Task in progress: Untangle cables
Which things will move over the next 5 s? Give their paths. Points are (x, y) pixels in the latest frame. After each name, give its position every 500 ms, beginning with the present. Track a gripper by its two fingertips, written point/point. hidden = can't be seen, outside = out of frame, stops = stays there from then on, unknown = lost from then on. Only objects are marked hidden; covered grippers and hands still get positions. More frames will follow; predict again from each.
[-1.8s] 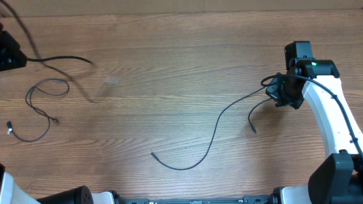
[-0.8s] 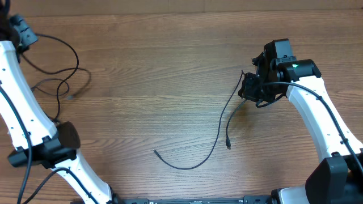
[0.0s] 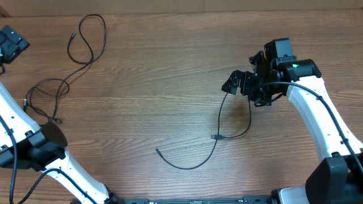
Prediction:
short black USB cable: (214, 133) (213, 131) (217, 130) (221, 130) (221, 130) (221, 130) (216, 130) (207, 129) stops
robot's left gripper: (1, 73)/(26, 48) (30, 58)/(56, 37) (111, 39)/(139, 33) (178, 58)/(205, 64) (197, 81)/(222, 90) (195, 81)/(221, 90) (193, 80)/(218, 90) (192, 80)/(218, 90) (208, 84)/(234, 87) (211, 81)/(234, 75) (216, 88)/(236, 79)
robot's right gripper: (224, 89)/(247, 97) (211, 96)/(225, 96) (237, 98)/(263, 107) (271, 100)/(297, 116) (269, 110)/(292, 125) (253, 121)/(266, 130) (239, 118)/(247, 124) (219, 122)/(219, 122) (210, 121)/(210, 121) stops

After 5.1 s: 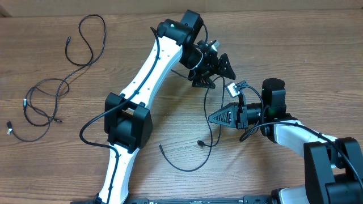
short black USB cable: (205, 127) (205, 127) (205, 127) (205, 127) (204, 128) (175, 112) (104, 68) (62, 69) (30, 81) (34, 95) (37, 105)
robot's left gripper: (216, 86)/(235, 77) (218, 85)/(234, 76) (220, 85)/(236, 76) (224, 85)/(234, 81) (227, 83)/(227, 83) (194, 67)/(194, 67) (80, 28)/(80, 28) outside outside outside (23, 55)/(47, 33)
robot's right gripper: (210, 119)/(210, 119) (210, 119)/(210, 119) (210, 119)/(210, 119) (210, 119)/(210, 119) (210, 119)/(210, 119) (212, 121)/(207, 116) (208, 117)/(218, 125) (209, 117)/(220, 124) (209, 117)/(220, 124) (209, 118)/(220, 125) (212, 117)/(227, 127)

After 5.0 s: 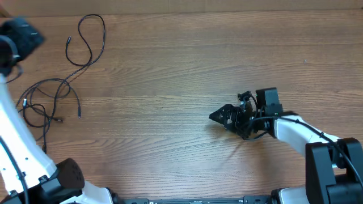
robot's left gripper: (23, 55)/(47, 33) (79, 70)/(114, 63) (90, 102)/(121, 95) (83, 115)/(117, 110) (81, 132)/(116, 128) (82, 136)/(117, 131) stops
robot's right gripper: (212, 117)/(227, 127) (230, 92)/(253, 99) (236, 106)/(262, 114) (243, 112)/(269, 118) (250, 117)/(278, 121) (250, 117)/(277, 121) (259, 109)/(287, 112) (273, 111)/(302, 112) (271, 108)/(298, 108) (266, 112)/(292, 114) (266, 112)/(292, 115)

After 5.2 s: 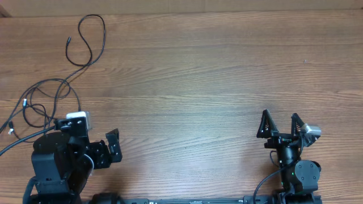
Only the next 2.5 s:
robot's left gripper: (82, 136)/(117, 132) (82, 138)/(117, 133) (107, 117)/(137, 121) (114, 115)/(142, 122) (116, 118)/(143, 124) (116, 118)/(143, 124)

